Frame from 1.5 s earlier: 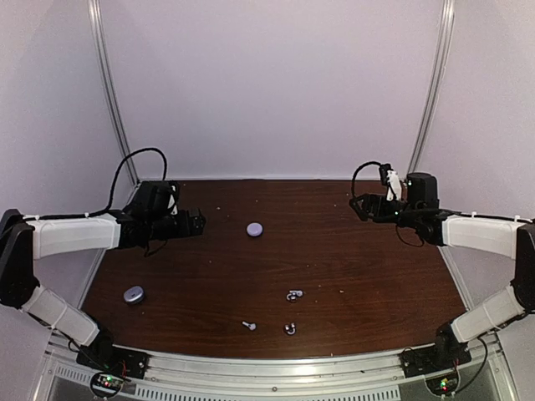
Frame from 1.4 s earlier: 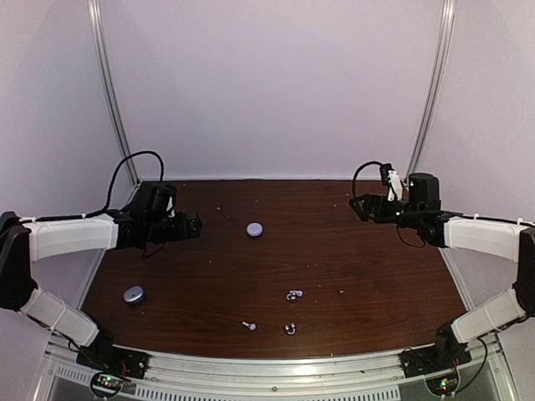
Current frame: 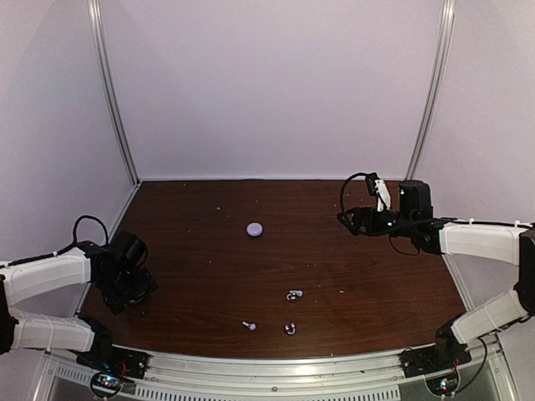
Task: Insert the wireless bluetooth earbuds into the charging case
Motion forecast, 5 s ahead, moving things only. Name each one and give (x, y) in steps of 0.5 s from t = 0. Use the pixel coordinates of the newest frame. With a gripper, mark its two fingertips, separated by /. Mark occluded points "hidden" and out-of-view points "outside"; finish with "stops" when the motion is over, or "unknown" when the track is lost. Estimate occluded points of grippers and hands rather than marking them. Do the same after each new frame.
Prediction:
lavender charging case with hinged lid: (134, 295) (139, 293) (144, 291) (155, 285) (225, 247) (257, 242) (263, 249) (267, 259) (273, 274) (278, 288) (277, 295)
robot's left gripper: (124, 306)/(151, 289) (124, 305)/(148, 289) (124, 300)/(144, 289) (144, 289)/(163, 281) (225, 242)/(237, 243) (269, 239)/(260, 248) (278, 247)/(259, 257) (282, 257)/(261, 267) (290, 274)/(266, 282) (295, 287)/(270, 294) (296, 297)/(269, 302)
robot's right gripper: (338, 217)/(359, 214) (339, 217)/(360, 215) (339, 218)/(360, 215) (337, 219)/(357, 215) (331, 225)/(347, 216) (317, 247)/(323, 221) (310, 256)/(309, 218) (306, 262)/(303, 223) (287, 292)/(280, 251) (278, 300)/(272, 270) (278, 308)/(273, 285)

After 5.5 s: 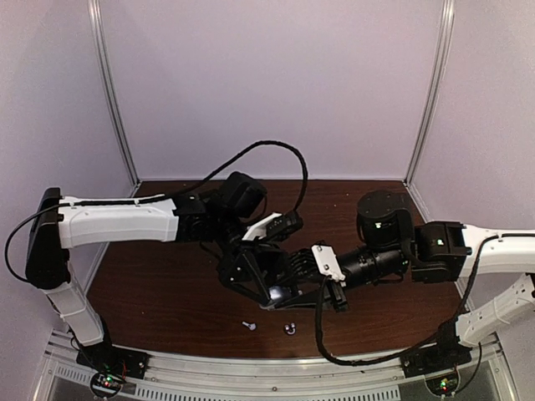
lavender charging case with hinged lid: (276, 296) (282, 259) (290, 253) (290, 275) (283, 289) (280, 291) (277, 289) (270, 262) (275, 255) stops
robot's left gripper: (295, 296)/(267, 301) (258, 222)/(251, 251) (258, 240)/(260, 290) (270, 254)/(266, 306) (281, 264)/(275, 306) (286, 274)/(280, 306) (290, 279)/(284, 307) (286, 244)/(289, 270) (291, 242)/(295, 267) (293, 238)/(297, 263) (295, 238)/(299, 263)
robot's right gripper: (276, 308)/(272, 290) (283, 267)/(284, 254) (291, 259)/(291, 253) (291, 282)/(289, 277) (283, 292)/(281, 287) (281, 294)/(279, 289) (277, 297)/(275, 292) (287, 278)/(281, 267) (293, 251)/(285, 243) (286, 258)/(281, 252) (280, 260)/(279, 257)

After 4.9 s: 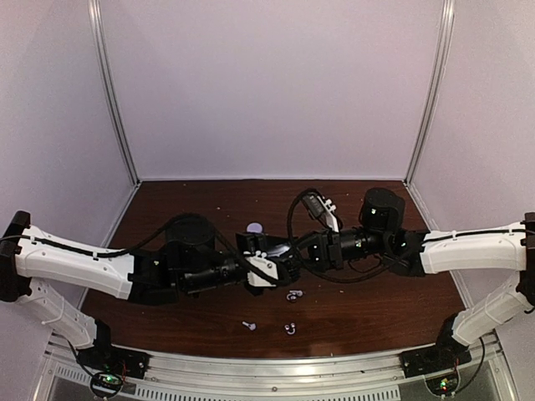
lavender charging case with hinged lid: (279, 253) (277, 252) (279, 253) (281, 255) (284, 256) (285, 253) (285, 251) (285, 249) (286, 245) (287, 241) (290, 240)
robot's left gripper: (295, 238)/(299, 263) (289, 231)/(295, 267) (279, 237)/(284, 268) (280, 243)/(283, 269) (282, 244)/(285, 269) (283, 242)/(287, 267) (283, 237)/(288, 262) (283, 237)/(288, 262) (284, 234)/(289, 259) (283, 230)/(290, 255) (284, 230)/(291, 255)
robot's right gripper: (281, 260)/(279, 256) (280, 261)/(279, 258) (285, 259)/(284, 256) (286, 261)/(284, 258) (287, 261)/(284, 257) (286, 262)/(283, 258) (286, 261)/(283, 258) (286, 261)/(284, 258) (287, 257)/(284, 255) (288, 252)/(285, 250) (288, 251)/(285, 250)

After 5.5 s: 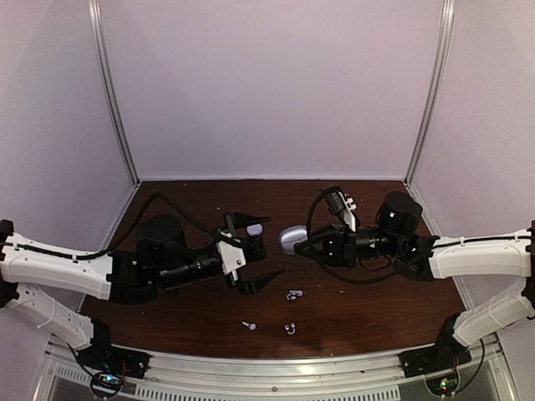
lavender charging case with hinged lid: (294, 240) (304, 241) (307, 247) (309, 245) (309, 244) (308, 245) (312, 246) (320, 243) (329, 239) (336, 240) (341, 243)
robot's left gripper: (269, 219)/(284, 268) (269, 198)/(280, 230) (294, 219)/(299, 247) (300, 224)/(305, 248) (299, 221)/(304, 243) (294, 209)/(301, 230) (277, 197)/(288, 218) (260, 235)/(267, 252) (267, 275)/(272, 289) (272, 301)/(275, 315) (287, 307)/(287, 327)
robot's right gripper: (296, 249)/(294, 245) (305, 251)/(305, 244) (306, 258)/(307, 250) (308, 256)/(309, 248) (309, 255)/(310, 247) (309, 259)/(310, 251) (312, 262)/(312, 253) (322, 260)/(321, 249) (329, 257)/(328, 246) (335, 258)/(334, 247) (341, 262)/(339, 249)

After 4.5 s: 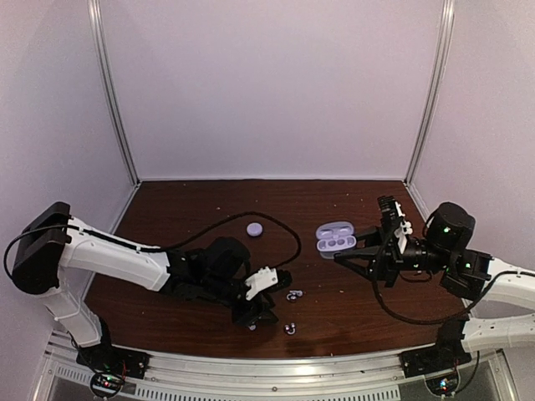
lavender charging case with hinged lid: (336, 240) (342, 243) (340, 240) (338, 245) (340, 246) (345, 246) (346, 247) (346, 248) (350, 245) stops
robot's left gripper: (274, 305)/(277, 320) (287, 308)/(287, 328) (292, 306)/(292, 322) (287, 313)/(287, 331) (288, 316)/(287, 336) (286, 315)/(286, 325) (258, 289)/(259, 298) (276, 309)/(273, 322) (285, 312)/(281, 322) (288, 312)/(284, 321) (290, 308)/(287, 315)
robot's right gripper: (335, 258)/(334, 247) (341, 262)/(339, 250) (338, 258)/(338, 245) (333, 266)/(335, 253) (339, 263)/(341, 250) (341, 264)/(343, 251) (340, 266)/(341, 254) (342, 266)/(343, 253) (347, 263)/(348, 251) stops

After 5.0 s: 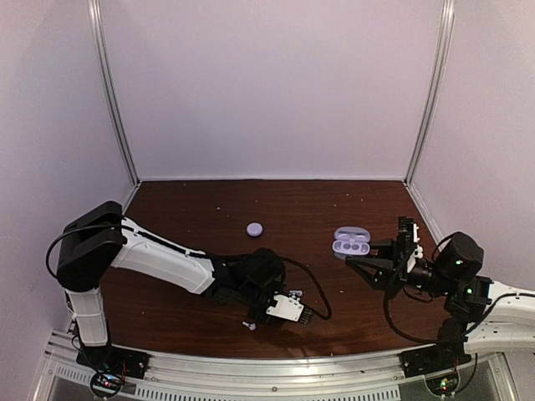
lavender charging case with hinged lid: (351, 243) (351, 242) (345, 241) (336, 248) stops
shiny purple clip earbud: hidden hidden hidden (206, 266) (206, 266) (207, 266) (212, 267) (217, 269) (215, 272) (214, 273) (221, 275)
robot's left gripper: (290, 308)/(287, 315) (286, 308)/(285, 312) (266, 292)/(267, 295) (254, 269)/(258, 278) (196, 257)/(205, 261) (197, 260)/(205, 262) (204, 261)/(210, 262) (213, 266)/(214, 266) (214, 262)/(216, 262) (210, 267)/(216, 269) (215, 272)/(221, 275)
robot's right gripper: (347, 261)/(349, 249) (347, 259)/(349, 248) (342, 259)/(344, 248) (331, 264)/(335, 254) (331, 261)/(335, 251) stops

